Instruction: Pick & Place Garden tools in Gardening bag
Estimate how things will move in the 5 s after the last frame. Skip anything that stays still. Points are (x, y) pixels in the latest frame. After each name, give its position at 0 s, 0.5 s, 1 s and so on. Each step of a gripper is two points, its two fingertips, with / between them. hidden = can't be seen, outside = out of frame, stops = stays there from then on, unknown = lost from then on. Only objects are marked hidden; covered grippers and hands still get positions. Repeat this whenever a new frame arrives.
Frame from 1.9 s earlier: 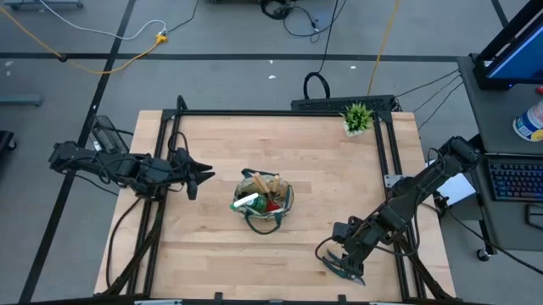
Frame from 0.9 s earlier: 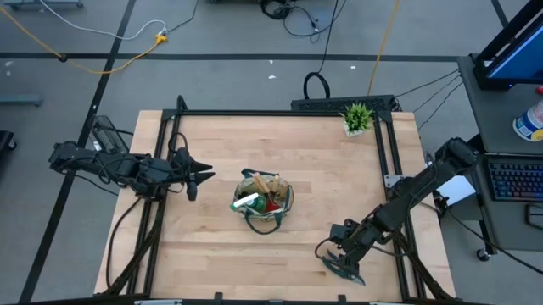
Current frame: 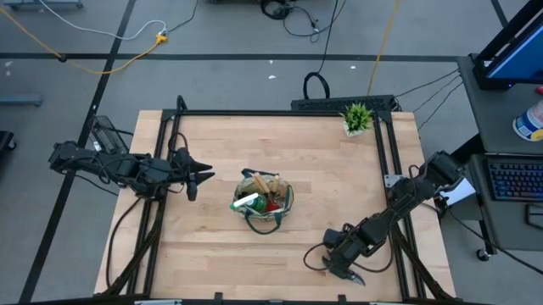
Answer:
teal pruning shears: (344, 269) (344, 269) (344, 269) (344, 268) (345, 267) (346, 262) (340, 244) (333, 228) (332, 239) (354, 248) (368, 250)
robot's right gripper: (332, 261)/(337, 247) (330, 262)/(335, 248) (330, 259)/(335, 245) (335, 249)/(339, 240) (341, 241)/(343, 238) (342, 240)/(343, 238) (333, 229)/(335, 227) (323, 214)/(324, 212) (319, 226)/(318, 223) (348, 237)/(345, 234) (396, 248)/(392, 244)

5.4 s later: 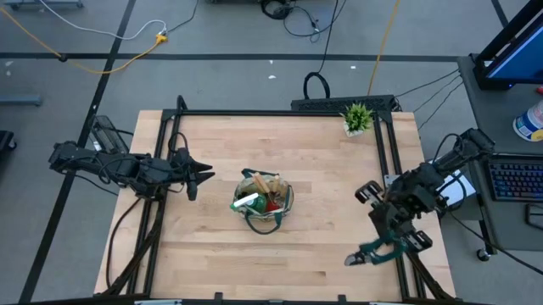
teal pruning shears: (377, 252) (346, 218) (316, 185) (294, 177) (277, 185) (275, 189) (273, 193) (272, 195) (271, 198) stops
robot's right gripper: (390, 242)/(386, 238) (330, 167)/(331, 164) (322, 154)/(324, 153) (293, 162)/(296, 160) (275, 168)/(278, 166) (276, 174)/(278, 172) (273, 180)/(275, 177) (271, 182)/(273, 180) (266, 195)/(269, 189) (266, 197)/(272, 185) (278, 187)/(284, 175)

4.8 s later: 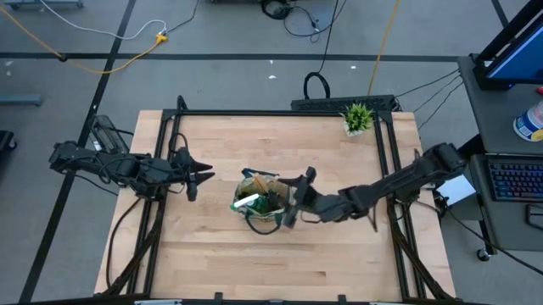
robot's left gripper: (213, 167)/(215, 173) (215, 173)/(216, 180) (206, 176)/(205, 183) (202, 178)/(200, 186) (206, 178)/(205, 185) (196, 171)/(194, 179) (203, 176)/(202, 183) (210, 176)/(209, 183) (211, 174)/(211, 181) (211, 168)/(212, 174) (211, 167)/(212, 174)
robot's right gripper: (270, 193)/(277, 180) (290, 187)/(291, 184) (314, 191)/(314, 191) (330, 195)/(330, 195) (336, 190)/(336, 190) (344, 188)/(344, 188) (341, 193)/(341, 193) (347, 191)/(347, 191) (342, 195)/(342, 195) (343, 203)/(343, 203) (344, 202)/(344, 202)

